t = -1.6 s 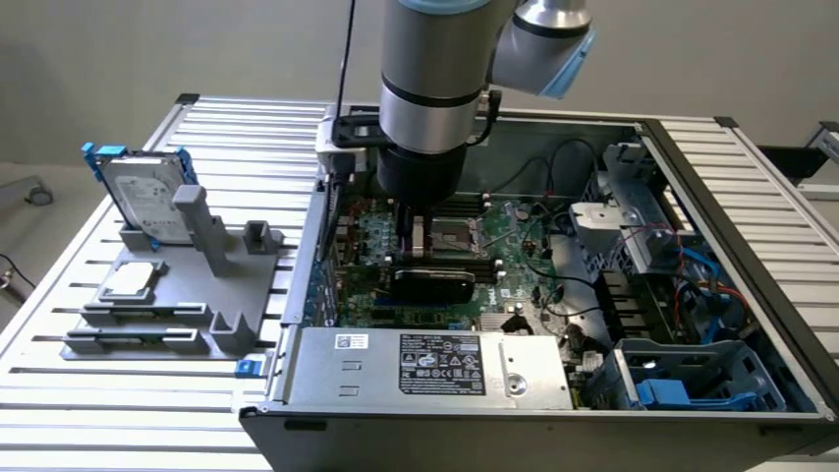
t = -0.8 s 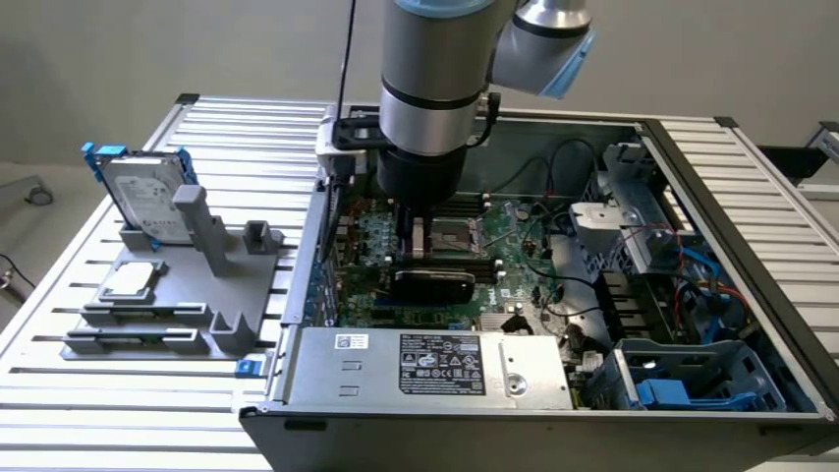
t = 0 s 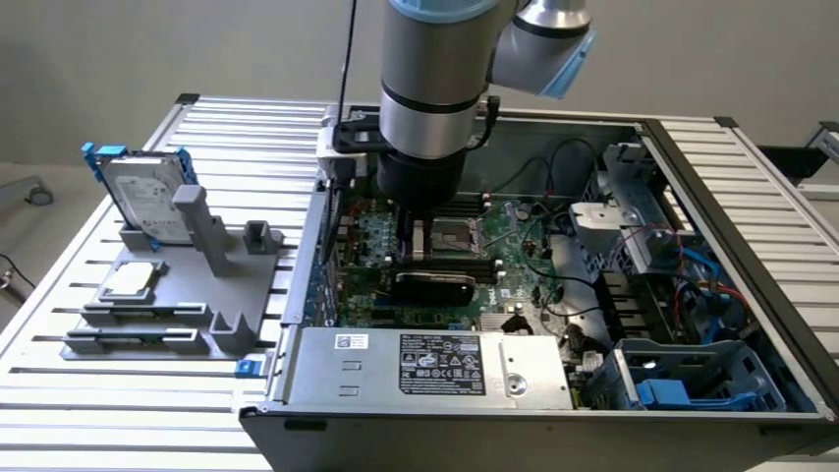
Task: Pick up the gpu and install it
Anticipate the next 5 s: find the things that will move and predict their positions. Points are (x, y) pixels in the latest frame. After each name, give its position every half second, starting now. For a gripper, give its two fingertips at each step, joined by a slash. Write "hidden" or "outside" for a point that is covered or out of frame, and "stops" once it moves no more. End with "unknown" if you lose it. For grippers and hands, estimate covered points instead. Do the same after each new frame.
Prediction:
gripper: (407, 264)/(407, 265) (407, 263)/(407, 264) (406, 258)/(406, 258) (403, 258)/(403, 258) (398, 259)/(398, 259) (393, 260)/(393, 260) (386, 260)/(386, 261) (379, 260)/(379, 261) (373, 260)/(373, 261) (369, 260)/(369, 260) (365, 260)/(365, 260)

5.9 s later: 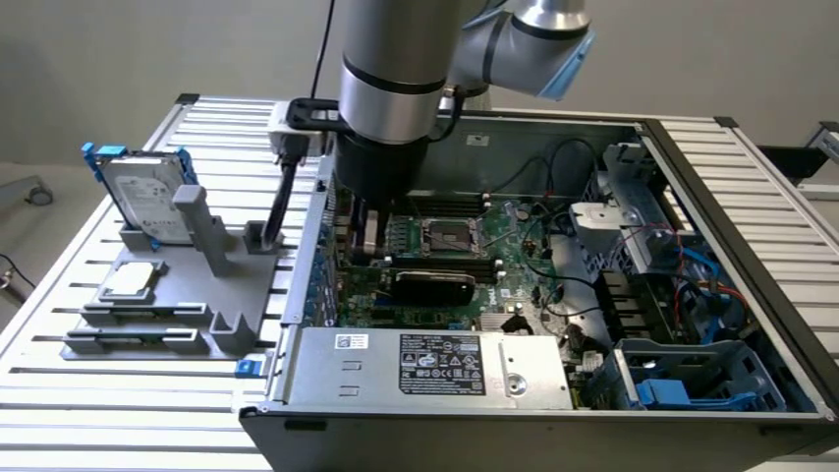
gripper: (361, 260)/(361, 261) (359, 259)/(359, 259) (356, 258)/(356, 258) (352, 257)/(352, 258) (351, 255)/(351, 256) (350, 254)/(350, 255) stops

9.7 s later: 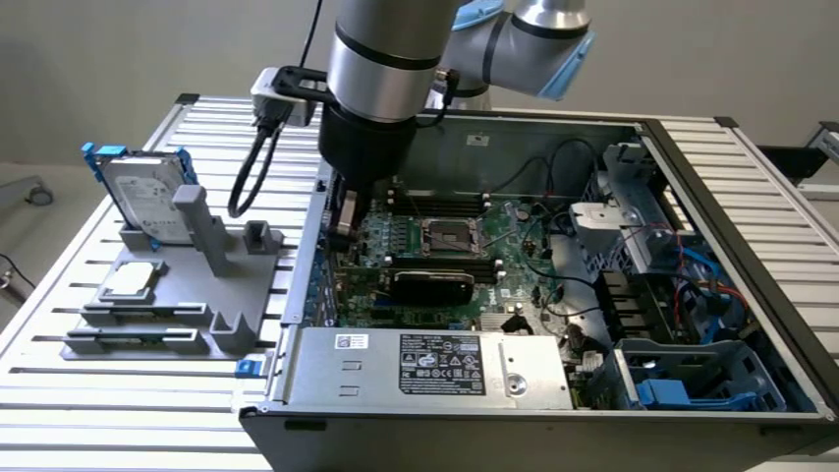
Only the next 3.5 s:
gripper: (340, 246)/(340, 247) (344, 246)/(344, 246) (355, 245)/(355, 245) (368, 244)/(368, 245) (378, 244)/(378, 245) (390, 245)/(390, 246) (403, 246)/(403, 247) (408, 247)/(408, 247)

